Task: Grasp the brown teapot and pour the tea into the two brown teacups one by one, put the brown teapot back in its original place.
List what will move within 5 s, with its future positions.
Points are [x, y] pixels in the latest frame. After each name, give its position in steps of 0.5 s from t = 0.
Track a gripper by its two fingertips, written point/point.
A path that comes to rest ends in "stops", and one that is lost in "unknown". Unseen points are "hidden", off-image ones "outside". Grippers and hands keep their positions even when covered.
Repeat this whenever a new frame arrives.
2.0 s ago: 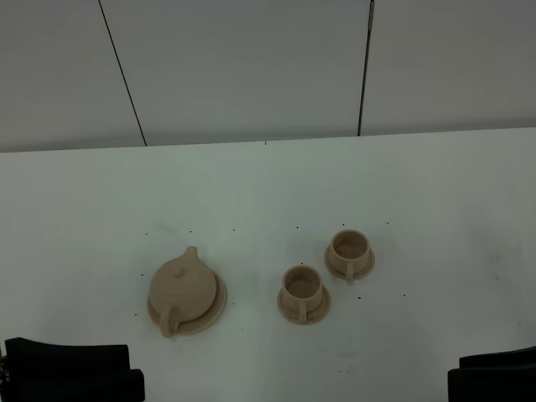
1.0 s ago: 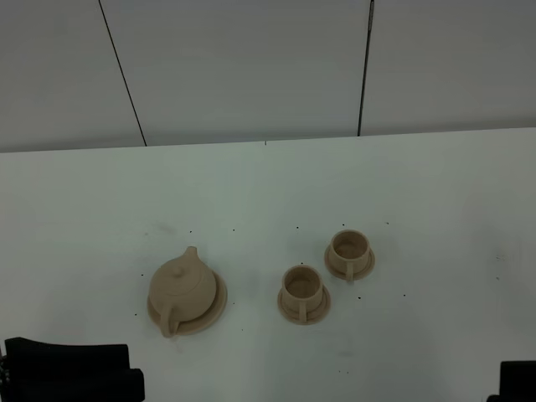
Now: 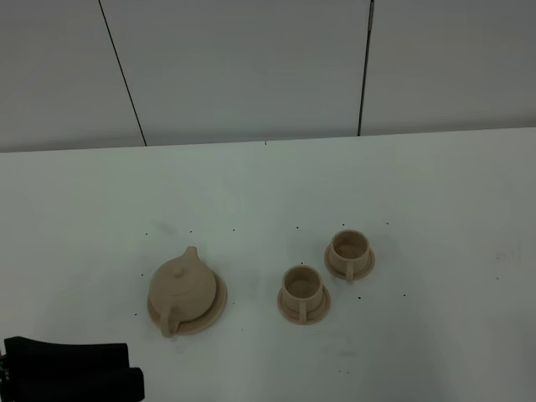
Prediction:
left gripper: [127, 354]/[143, 383] [128, 353]/[144, 380] [144, 319]/[153, 337] [160, 286]/[163, 294] [161, 292]/[166, 296] [159, 308]/[166, 309] [143, 312]/[159, 314] [129, 315]/[151, 319] [120, 322]/[142, 327] [121, 323]/[148, 329] [134, 317]/[163, 321]

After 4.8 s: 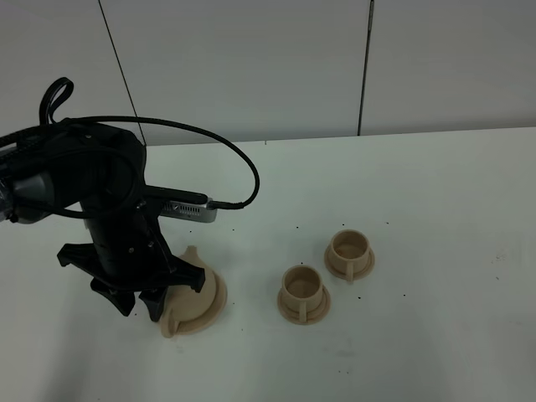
left gripper: [126, 315]/[155, 320] [146, 319]/[174, 323] [149, 318]/[177, 322] [151, 317]/[179, 321] [149, 318]/[176, 322] [146, 323]/[173, 327] [149, 328]/[170, 332] [153, 324]/[169, 327] [156, 321]/[168, 323] [155, 319]/[167, 322] [156, 309]/[167, 312]

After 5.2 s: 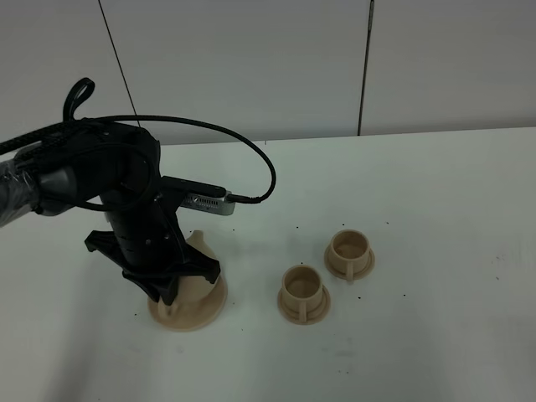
brown teapot: [185, 273] [204, 266] [222, 259] [233, 259] [243, 240] [253, 219] [265, 201] [281, 196] [298, 195] [309, 197] [310, 194]
left gripper: [157, 301]/[168, 304] [170, 283]/[177, 289] [183, 266]/[186, 274] [192, 256]/[190, 266] [203, 235]/[202, 245] [215, 214]/[214, 224] [228, 195]/[226, 204] [247, 185]/[244, 194] [266, 180]/[262, 188] [279, 178]/[275, 186] [284, 172]/[278, 180]

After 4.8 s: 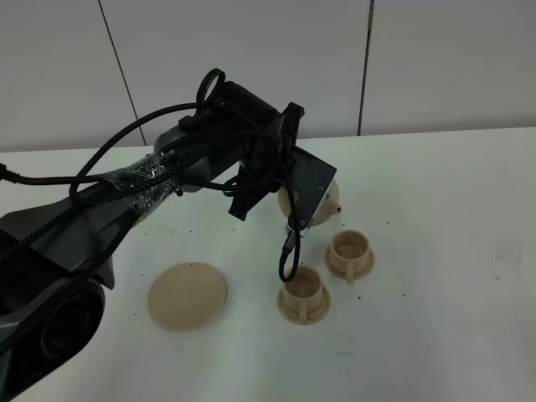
brown teapot: [307, 195] [314, 193] [318, 192] [320, 194] [317, 204] [313, 202] [317, 198] [323, 197] [330, 196] [336, 195] [339, 196]
left gripper: [280, 174]/[275, 182] [290, 169]/[284, 176] [296, 165]/[290, 172] [301, 165]/[294, 172] [299, 175]/[292, 181] [297, 172]/[290, 178] [303, 168]/[295, 173] [310, 166]/[303, 171] [318, 165]/[311, 169] [325, 163]/[318, 168] [329, 164]/[321, 168]

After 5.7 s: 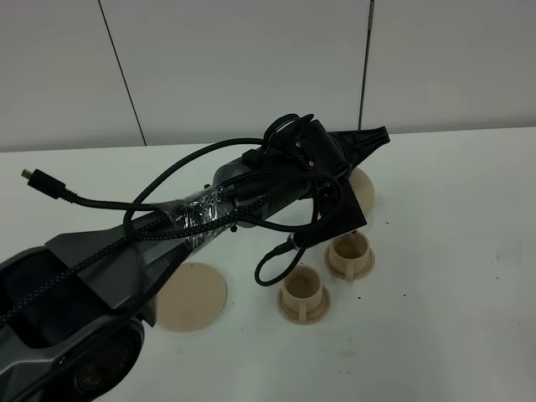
left gripper: [333, 165]/[325, 168] [331, 164]/[323, 167] [330, 163]/[321, 166] [331, 163]/[322, 165] [335, 163]/[326, 165] [340, 164]/[332, 166] [344, 165]/[335, 167] stops

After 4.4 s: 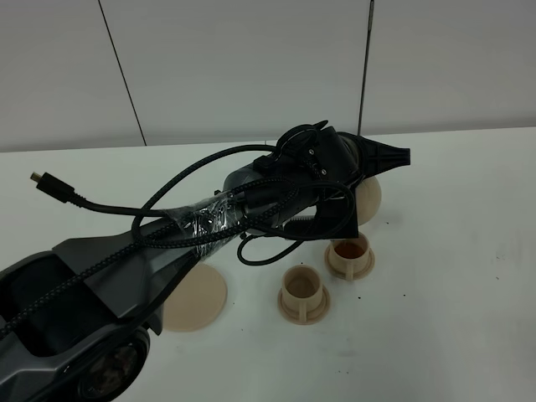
brown teapot: [349, 198] [349, 198] [353, 196] [356, 194] [356, 195] [356, 195] [356, 195] [355, 196] [355, 196] [358, 197] [361, 198]
left gripper: [346, 166]/[338, 168] [346, 166]/[338, 167] [349, 164]/[340, 166] [352, 163]/[343, 164] [352, 163]/[343, 165] [352, 163]/[343, 165] [352, 163]/[343, 165] [352, 164]/[343, 165] [352, 164]/[343, 165] [355, 166]/[347, 166] [359, 167]/[350, 167]

